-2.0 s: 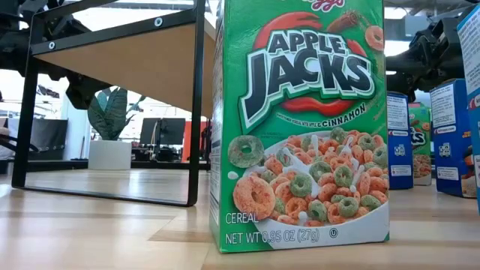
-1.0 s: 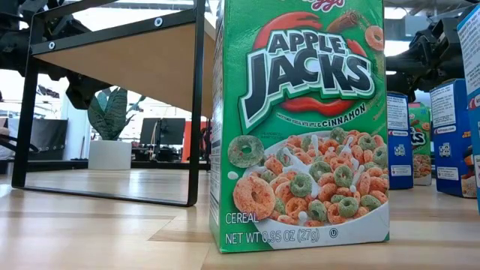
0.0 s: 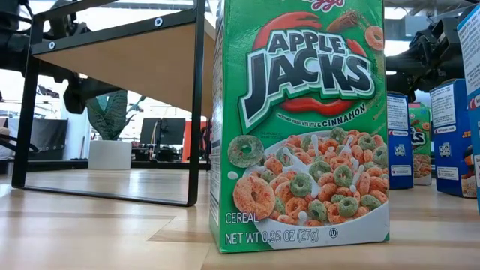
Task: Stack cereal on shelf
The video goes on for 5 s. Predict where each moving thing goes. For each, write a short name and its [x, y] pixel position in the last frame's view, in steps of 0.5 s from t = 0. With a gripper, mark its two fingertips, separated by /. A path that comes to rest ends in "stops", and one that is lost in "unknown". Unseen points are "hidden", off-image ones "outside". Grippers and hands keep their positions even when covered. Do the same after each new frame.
left gripper: [129, 86]/[124, 86] [127, 94]/[122, 94] [127, 94]/[121, 94] [127, 94]/[121, 94] [127, 94]/[121, 94] [126, 96]/[120, 96] stops
right gripper: [359, 78]/[365, 78] [359, 78]/[365, 78] [360, 49]/[367, 49] [335, 33]/[355, 33] [321, 57]/[359, 57] [313, 94]/[360, 94] [308, 122]/[357, 122] [307, 137]/[356, 137] [310, 142]/[353, 142] [314, 143]/[350, 143] [317, 143]/[347, 143]

